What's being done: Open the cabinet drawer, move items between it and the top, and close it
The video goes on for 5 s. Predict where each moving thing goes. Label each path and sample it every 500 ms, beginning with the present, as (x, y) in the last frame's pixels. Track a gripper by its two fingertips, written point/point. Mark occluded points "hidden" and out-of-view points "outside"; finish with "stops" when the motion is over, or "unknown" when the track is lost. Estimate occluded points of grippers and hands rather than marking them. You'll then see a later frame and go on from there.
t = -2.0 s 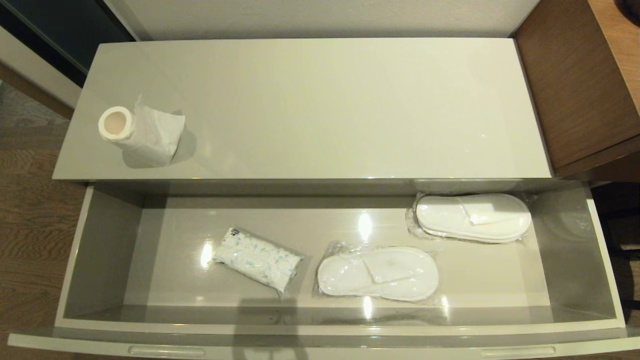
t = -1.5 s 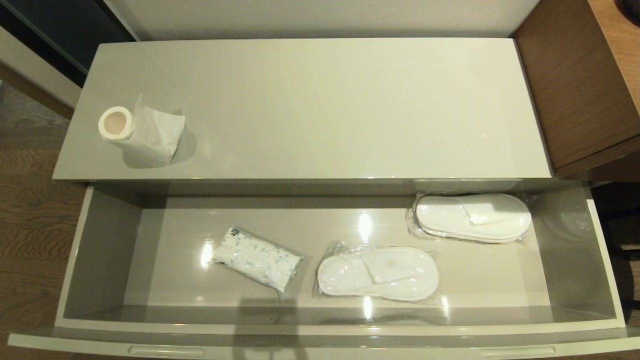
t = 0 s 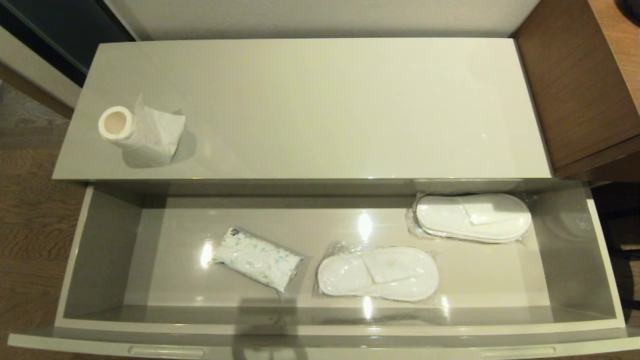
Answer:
robot's right gripper: outside outside outside outside outside outside outside (579, 329)/(580, 329) (559, 341)/(561, 341) (559, 355)/(560, 355) outside

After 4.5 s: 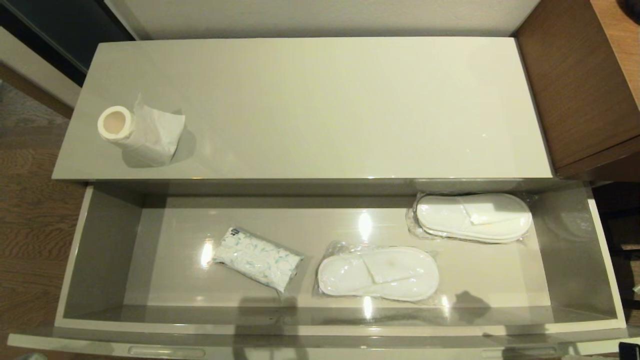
glossy cream cabinet drawer: (338, 262) (338, 262) (338, 262) (338, 262) (338, 262) (338, 262) (338, 261) (338, 245) (338, 212) (337, 204) (337, 201)
robot's left gripper: outside outside outside outside outside outside outside (174, 333)/(176, 332) (174, 261)/(176, 260) (166, 195)/(167, 194) (144, 198)/(146, 197)
robot's right gripper: (559, 355)/(561, 356) outside outside outside outside outside outside (504, 352)/(505, 352) (505, 258)/(506, 259) (541, 204)/(543, 204) (583, 203)/(585, 204)

